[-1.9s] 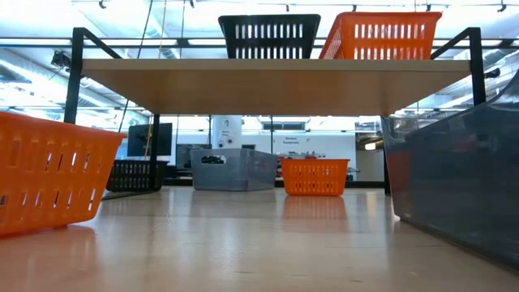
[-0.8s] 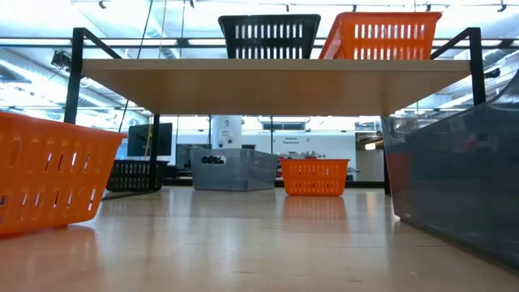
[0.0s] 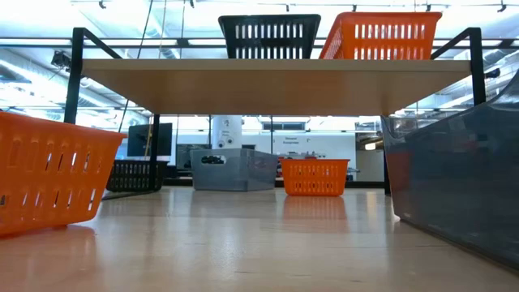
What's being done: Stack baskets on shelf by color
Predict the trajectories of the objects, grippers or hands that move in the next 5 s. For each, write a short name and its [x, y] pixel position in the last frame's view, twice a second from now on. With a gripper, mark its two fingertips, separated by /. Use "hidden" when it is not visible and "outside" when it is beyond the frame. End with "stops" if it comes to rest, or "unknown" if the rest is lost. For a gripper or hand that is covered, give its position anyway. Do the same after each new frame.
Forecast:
translucent gray plastic bin: hidden hidden hidden [30, 40] [79, 11] [120, 11] [137, 16] [154, 20] [159, 19] [165, 19] [159, 22]
robot's left gripper: outside outside outside outside outside [95, 6]/[94, 6] [144, 26]/[144, 26] [138, 51]/[137, 50] [123, 47]/[122, 47] [135, 45]/[133, 43] [122, 48]/[116, 43]

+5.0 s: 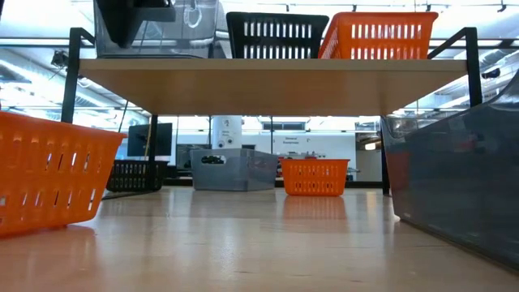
orange slotted basket: [36, 173] [36, 173] [36, 173] [36, 173] [36, 173] [36, 173] [38, 161] [57, 163] [70, 166] [91, 174] [91, 174]
robot's left gripper: [122, 48]/[116, 43] [120, 47]/[113, 41] [138, 4]/outside outside outside outside outside outside outside outside outside

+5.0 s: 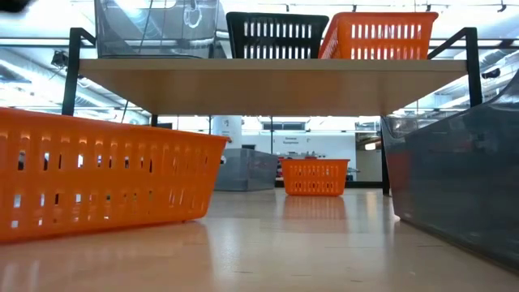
orange slotted basket: [91, 174] [85, 147] [81, 127] hidden hidden hidden hidden hidden hidden hidden hidden

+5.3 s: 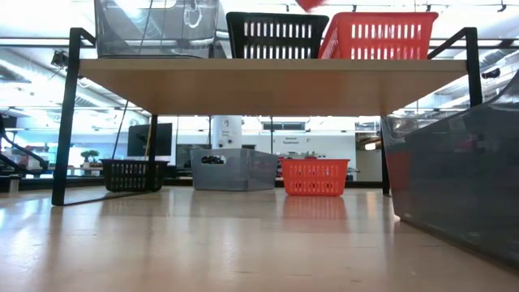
orange slotted basket: [311, 2] [375, 15] [378, 20] [381, 27] [384, 33] stops
translucent gray plastic bin: [470, 174] [470, 174] [470, 174] [470, 174] [470, 174] [470, 174] [470, 174] [470, 174] [475, 166] [476, 147] [461, 129]

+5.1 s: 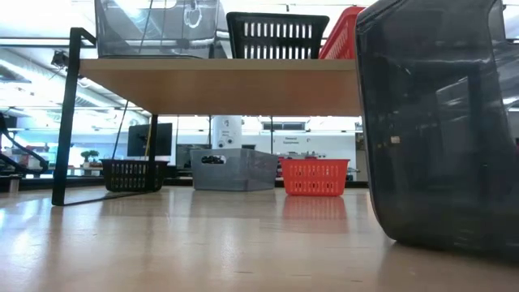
translucent gray plastic bin: [458, 126] [456, 125] [431, 122] [353, 129] [321, 144] [321, 144] [316, 143] [288, 138] [225, 101] hidden hidden
robot's left gripper: outside outside outside outside outside [199, 96]/[142, 105] [186, 122]/[126, 125] [176, 176]/[137, 185] [107, 141]/[101, 141] outside outside
robot's right gripper: outside outside [474, 45]/[445, 66] outside [433, 10]/[394, 36] outside/[417, 35] outside/[452, 25] outside outside outside outside

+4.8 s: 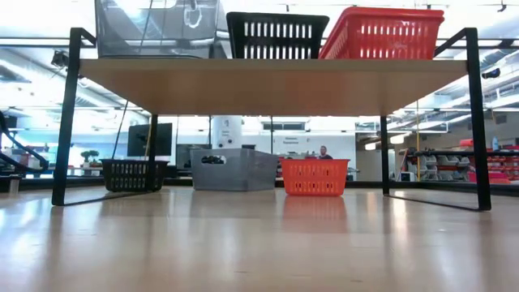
translucent gray plastic bin: hidden hidden [170, 6] [165, 12] [160, 17] [158, 18] [157, 18] [157, 18] [159, 19] [166, 21] [165, 21]
black slotted basket: [277, 36] [277, 36] [277, 36] [277, 36] [277, 36] [286, 36] [295, 36] stops

